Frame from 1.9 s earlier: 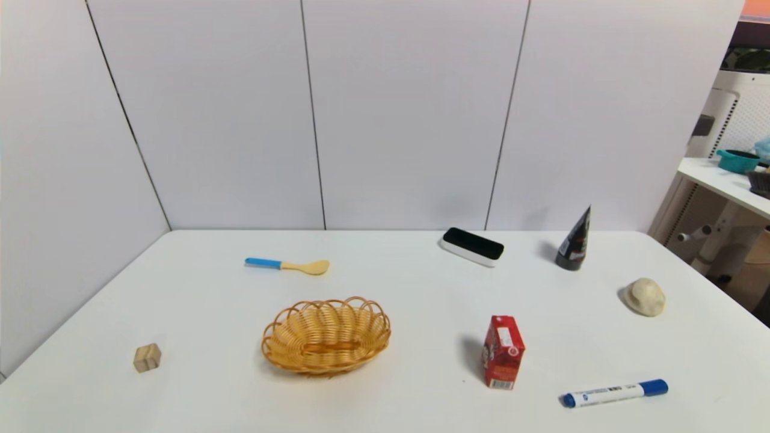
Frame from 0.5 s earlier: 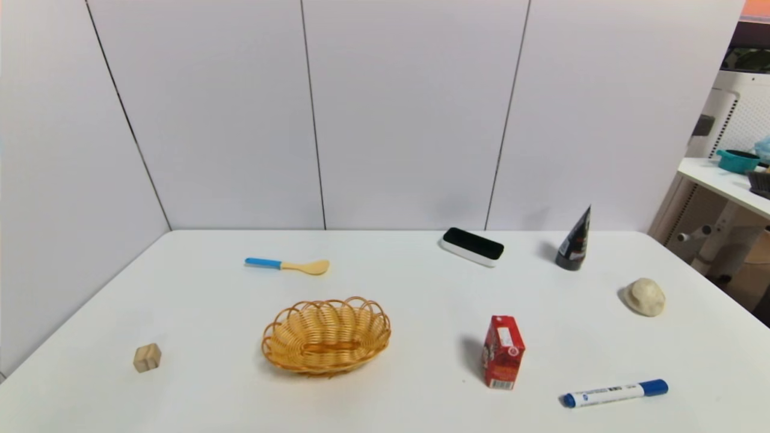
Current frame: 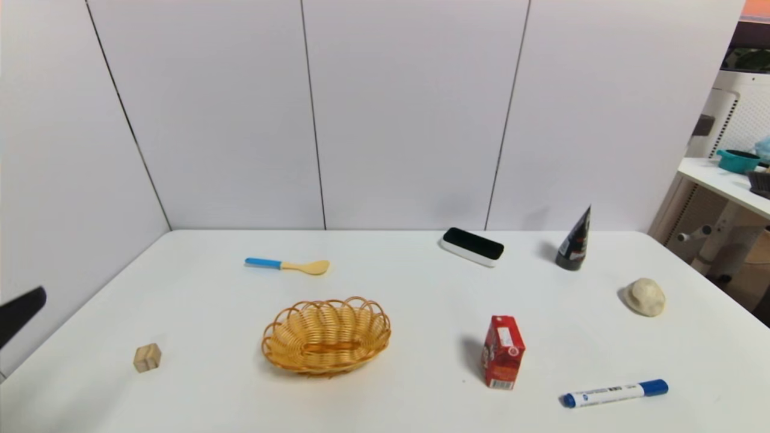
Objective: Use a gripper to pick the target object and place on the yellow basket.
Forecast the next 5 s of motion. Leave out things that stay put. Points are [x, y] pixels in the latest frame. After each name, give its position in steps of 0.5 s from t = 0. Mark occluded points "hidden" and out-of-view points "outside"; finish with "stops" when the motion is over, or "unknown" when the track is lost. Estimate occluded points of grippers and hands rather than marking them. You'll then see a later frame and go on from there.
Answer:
small wooden cube: [147, 357] [147, 357] [147, 357] [147, 357] [147, 357] [147, 357] [147, 357] [147, 357] [147, 357] [150, 337] [156, 303]
robot's left gripper: outside [9, 173] [64, 273] [94, 313] [113, 339] [130, 338] [132, 342] [136, 344] [138, 347] stops

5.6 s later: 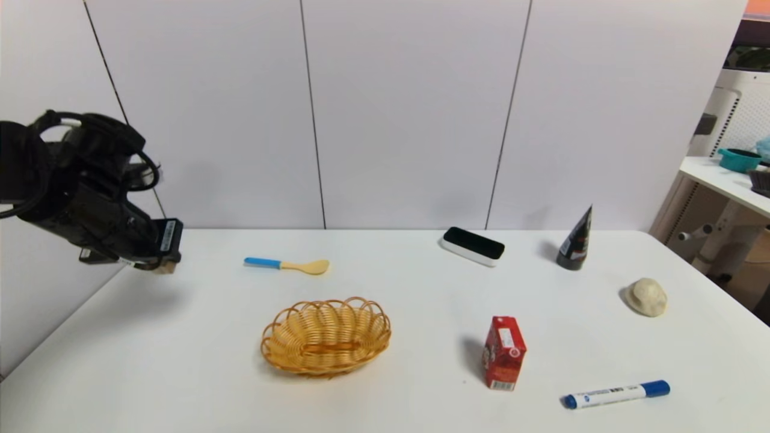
small wooden cube: [164, 262] [288, 250] [335, 317] [345, 337] stops
robot's left gripper: [157, 253] [281, 227] [338, 304] [341, 316] [332, 265] [173, 181] outside outside outside outside outside

